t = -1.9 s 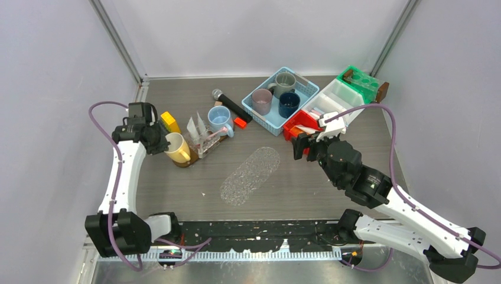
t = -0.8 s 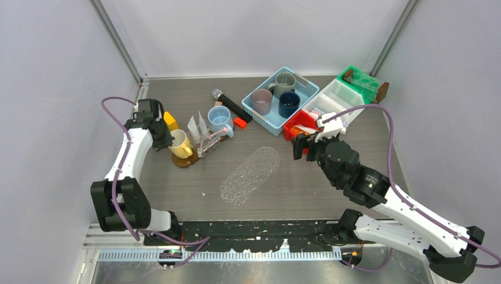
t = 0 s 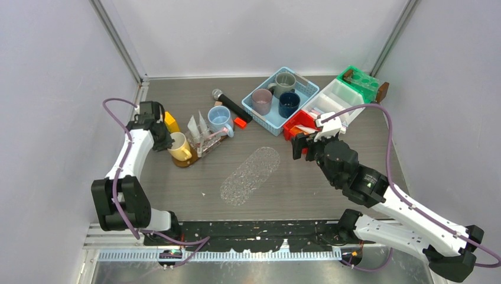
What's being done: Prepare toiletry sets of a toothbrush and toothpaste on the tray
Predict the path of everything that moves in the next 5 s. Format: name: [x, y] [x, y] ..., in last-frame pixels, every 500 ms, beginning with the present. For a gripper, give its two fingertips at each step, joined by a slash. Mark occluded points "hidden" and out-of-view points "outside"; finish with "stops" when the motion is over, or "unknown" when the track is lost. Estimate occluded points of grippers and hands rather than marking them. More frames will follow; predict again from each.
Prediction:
dark blue mug: [289, 104] [289, 104] [289, 104] [289, 104] [289, 104] [289, 104] [289, 104] [289, 104] [287, 100] [279, 105] [267, 136]
robot's left gripper: [167, 148]/[168, 147] [165, 150]/[171, 148] [162, 151]/[172, 146] [141, 143]/[166, 134] [137, 147]/[166, 144] [140, 145]/[168, 142] [139, 145]/[167, 141] [140, 145]/[168, 141] [136, 147]/[165, 142] [133, 149]/[161, 143] [133, 149]/[162, 143]
robot's right gripper: [292, 138]/[315, 131] [292, 138]/[315, 132] [293, 137]/[315, 131] [294, 132]/[319, 126] [303, 105]/[326, 106] [302, 91]/[318, 91] [292, 99]/[303, 96] [295, 102]/[296, 101] [299, 91]/[300, 91] [287, 106]/[288, 105] [281, 142]/[282, 141]

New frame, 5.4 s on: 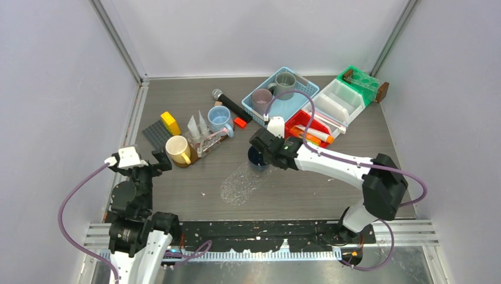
dark blue mug: [259, 158] [258, 161] [258, 162] [258, 162] [258, 162] hidden hidden [262, 158] [262, 158] [265, 160] [272, 162]
robot's right gripper: [272, 153]/[273, 153] [265, 156]/[272, 156] [263, 156]/[280, 147] [273, 166]/[278, 148] [268, 174]/[269, 158] [265, 171]/[264, 166] [259, 160]/[259, 158] [252, 161]/[253, 161] [250, 160]/[252, 159] [255, 163]/[256, 163] [261, 165]/[262, 164]

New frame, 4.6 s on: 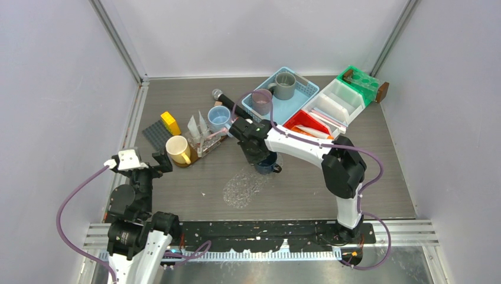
dark blue mug: [266, 161] [274, 163] [281, 162] [288, 161] stops
clear textured oval tray: [252, 178] [259, 180] [263, 180] [266, 180] stops
robot's right gripper: [256, 164]/[257, 163] [264, 165]/[266, 165] [276, 162]/[278, 162] [282, 162]/[284, 162] [282, 161]/[283, 160] [279, 158]/[280, 158] [280, 160]/[282, 160] [274, 155]/[283, 154] [278, 120]/[298, 118] [290, 94]/[307, 96] [290, 81]/[300, 86]

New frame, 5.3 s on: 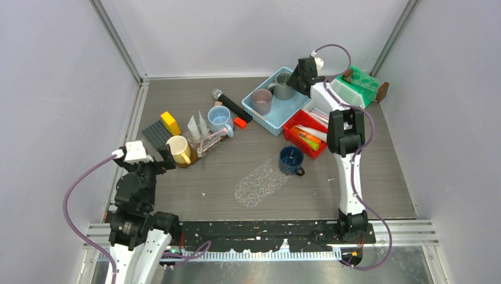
grey-green mug: [283, 86] [285, 86] [286, 80] [287, 77] [276, 119] [268, 150] [268, 160] [267, 170] stops
robot's right gripper: [289, 83]/[298, 88] [295, 88]/[296, 88] [299, 88]/[300, 89] [298, 73]/[300, 73] [275, 106]/[277, 105] [272, 142]/[274, 140] [267, 156]/[268, 153] [267, 161]/[267, 159] [264, 162]/[266, 154] [256, 148]/[264, 138] [251, 170]/[259, 164]

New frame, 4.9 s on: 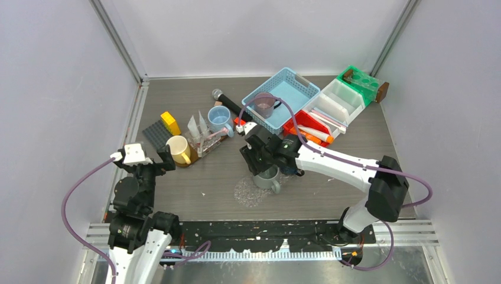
robot's right gripper: [251, 169]/[260, 163] [255, 174]/[259, 171] [256, 175]/[258, 174] [260, 176]/[261, 175] [263, 176]/[265, 175] [265, 177]/[266, 176] [261, 174]/[268, 168] [267, 136]/[283, 127] [277, 105]/[290, 98] [268, 104]/[277, 95] [264, 102]/[271, 94]

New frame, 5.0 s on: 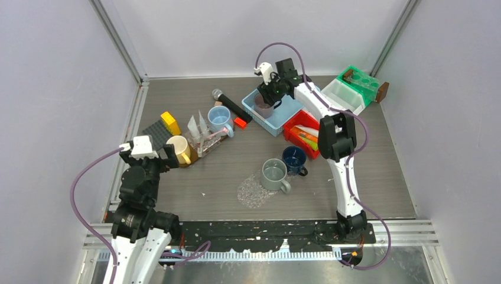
mauve mug: [265, 104] [264, 105] [269, 97] [266, 98] [248, 124] [247, 133] [247, 141] [247, 143] [247, 145] [250, 169] [252, 187]
robot's left gripper: [145, 147]/[172, 144] [146, 147]/[173, 144] [145, 147]/[172, 144] [142, 148]/[169, 145] [146, 144]/[172, 140] [181, 138]/[200, 133] [214, 141]/[234, 140] [228, 137]/[236, 137] [234, 141]/[235, 141] [235, 160]/[236, 160] [241, 177]/[243, 178]
robot's right gripper: [264, 102]/[272, 94] [265, 97]/[267, 95] [271, 94]/[272, 93] [279, 81]/[280, 81] [260, 115]/[261, 114] [253, 128]/[255, 127] [252, 131]/[253, 131] [257, 137]/[258, 137] [257, 136]/[269, 135] [287, 134]/[311, 132] [306, 134]/[331, 135]

